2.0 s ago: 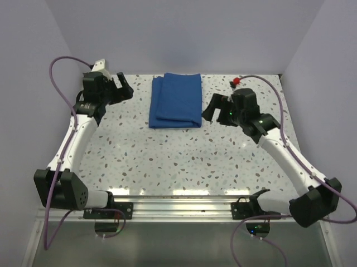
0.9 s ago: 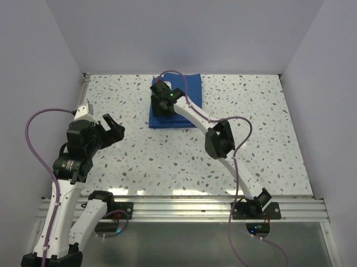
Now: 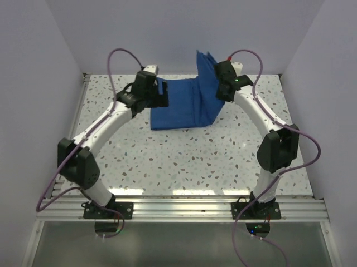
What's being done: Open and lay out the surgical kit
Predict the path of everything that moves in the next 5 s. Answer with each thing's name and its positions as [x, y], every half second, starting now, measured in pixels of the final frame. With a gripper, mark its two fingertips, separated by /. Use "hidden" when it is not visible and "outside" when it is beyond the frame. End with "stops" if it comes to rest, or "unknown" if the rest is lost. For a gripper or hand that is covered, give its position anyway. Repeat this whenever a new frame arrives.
blue surgical drape: [187, 98] [201, 103] [201, 103] [188, 104] [179, 105] [179, 105] [179, 105] [179, 105] [179, 105] [178, 118] [178, 134]
robot's left gripper: [149, 102]/[167, 101] [181, 121]/[196, 125] [185, 118]/[185, 118] [104, 117]/[124, 111] [109, 146]/[128, 140] [111, 151]/[129, 146] [112, 152]/[130, 148] [111, 150]/[129, 144] [106, 144]/[125, 137] [102, 147]/[122, 138] [104, 148]/[123, 139]
robot's right gripper: [223, 98]/[224, 98] [242, 116]/[261, 121] [234, 101]/[253, 107] [223, 87]/[240, 93] [231, 79]/[244, 88] [238, 77]/[247, 85] [241, 84]/[241, 84] [242, 83]/[242, 83] [222, 87]/[222, 87] [247, 150]/[249, 151] [249, 159]/[268, 170]

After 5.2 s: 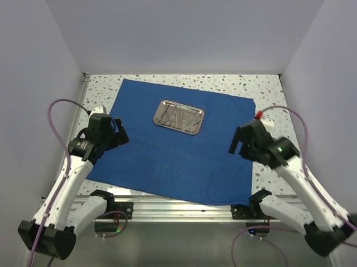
blue surgical drape: [177, 142] [177, 142] [177, 142] [178, 142] [179, 139] [180, 135] stops
steel instrument tray: [179, 117] [179, 117] [179, 117] [179, 117] [178, 114] [176, 111] stops
thin steel tweezers: [181, 118] [181, 118] [181, 118] [181, 118] [179, 115] [178, 112] stops
thin steel tweezers: [179, 117] [179, 117] [179, 117] [179, 117] [178, 114] [176, 111] stops
flat steel scalpel handle: [177, 117] [177, 117] [177, 117] [177, 116] [176, 114] [174, 111] stops
broad steel tweezers: [193, 123] [193, 123] [193, 123] [193, 122] [192, 118] [191, 115] [191, 113] stops
robot's left gripper: [106, 144]/[126, 137] [106, 112]/[125, 107] [104, 102]/[119, 96] [114, 99]/[124, 94] [130, 97]/[130, 97] [120, 100]/[120, 100] [108, 98]/[120, 92] [152, 98]/[160, 96] [153, 105]/[157, 104] [153, 109]/[155, 109] [154, 111]/[154, 111]
robot's right gripper: [232, 148]/[253, 155] [234, 111]/[250, 119] [246, 111]/[261, 119] [244, 112]/[256, 119] [243, 109]/[244, 109] [238, 95]/[238, 95] [235, 95]/[248, 104] [237, 105]/[250, 115] [238, 117]/[251, 126] stops

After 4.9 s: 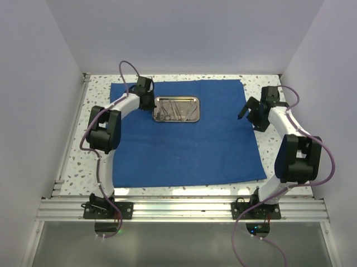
steel instrument tray: [176, 109] [181, 124] [183, 140] [182, 152] [182, 155] stops
small steel scissors: [160, 111] [164, 129] [166, 144] [163, 155] [162, 157] [162, 158] [162, 158] [163, 149] [158, 129] [148, 114] [148, 110]
ring-handled steel forceps: [166, 112] [170, 129] [170, 144] [167, 154] stops
long steel scissors: [173, 111] [177, 127] [177, 143] [172, 155] [171, 158] stops
thin steel tweezers: [178, 110] [183, 125] [186, 141] [184, 153] [184, 156] stops
thin steel tweezers: [176, 110] [181, 125] [183, 140] [182, 152] stops
flat steel scalpel handle: [175, 110] [179, 126] [181, 142] [180, 154] stops
broad steel tweezers: [191, 112] [195, 125] [198, 141] [197, 156] [197, 160] stops
robot's left gripper: [154, 110]/[154, 110] [156, 126]/[156, 126] [159, 149]/[159, 149] [152, 150]/[160, 152] [159, 145]/[163, 146] [160, 154]/[163, 155] [162, 155]/[168, 157] [165, 154]/[165, 154] [164, 116]/[164, 116] [145, 103]/[152, 103] [145, 115]/[157, 116]
robot's right gripper: [239, 118]/[253, 128] [240, 119]/[254, 129] [240, 122]/[254, 132] [239, 126]/[253, 136] stops

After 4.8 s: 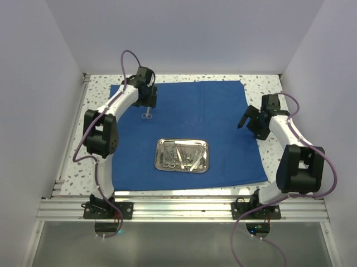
ring-handled steel forceps: [167, 157] [167, 157] [166, 157] [166, 157] [164, 156] [162, 153] [155, 117] [151, 113] stops
robot's left gripper: [140, 106]/[153, 107] [157, 135]/[168, 136] [164, 146]/[174, 147] [161, 151]/[169, 151] [166, 149]/[166, 149] [167, 143]/[167, 143] [157, 106]/[157, 106] [144, 103]/[158, 104] [164, 132]/[174, 134] [171, 142]/[179, 145] [168, 146]/[173, 148]
robot's right gripper: [239, 127]/[253, 136] [238, 130]/[252, 140] [238, 134]/[253, 143] [239, 137]/[253, 147] stops

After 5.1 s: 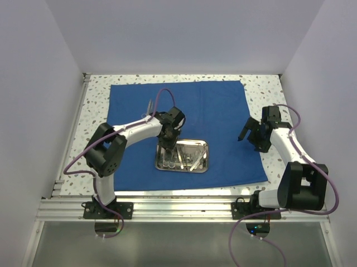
long steel scissors: [171, 158] [171, 157] [171, 156] [171, 156] [162, 146] [154, 121] [156, 115] stops
thin steel tweezers: [184, 156] [184, 156] [184, 156] [184, 156] [184, 156] [184, 156] [184, 156] [184, 157] [185, 158] [186, 157] [186, 142]
robot's left gripper: [167, 149]/[172, 150] [171, 148]/[176, 150] [173, 143]/[179, 145] [176, 144]/[176, 144] [172, 131]/[172, 131] [157, 106]/[157, 106] [139, 101]/[157, 103] [133, 130]/[152, 130] [131, 133]/[150, 133] [129, 131]/[149, 129] [128, 131]/[147, 129]
robot's right gripper: [239, 140]/[254, 149] [239, 140]/[254, 149] [239, 141]/[254, 150] [238, 141]/[253, 150] [238, 141]/[253, 149] [239, 138]/[253, 147] [222, 129]/[238, 135] [186, 141]/[198, 141] [187, 155]/[194, 155] [188, 160]/[189, 159] [187, 137]/[187, 137]

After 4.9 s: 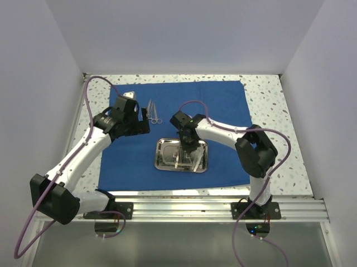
thin steel tweezers: [188, 155] [179, 105] [175, 110] [175, 111] [175, 111] [175, 111] [175, 111] [175, 111] hidden [175, 111] [175, 111]
thin steel tweezers: [181, 155] [181, 155] [181, 155] [181, 155] [181, 155] [181, 155] [181, 155] [183, 151] [181, 121] [176, 109] [176, 109]
robot's left gripper: [128, 132]/[148, 129] [129, 131]/[149, 129] [139, 129]/[158, 129] [169, 151]/[183, 155] [182, 157]/[191, 160] [182, 157]/[188, 158] [181, 156]/[186, 157] [186, 156]/[186, 156] [186, 123]/[186, 123] [173, 104]/[179, 105] [162, 114]/[175, 115]
robot's right gripper: [189, 152]/[189, 152] [179, 102]/[179, 102] [175, 111]/[191, 112] [196, 107]/[215, 109] [206, 125]/[226, 126] [210, 126]/[230, 127] [210, 127]/[230, 127] [211, 127]/[230, 127] [215, 129]/[234, 130] [219, 136]/[239, 138] [219, 139]/[239, 142]

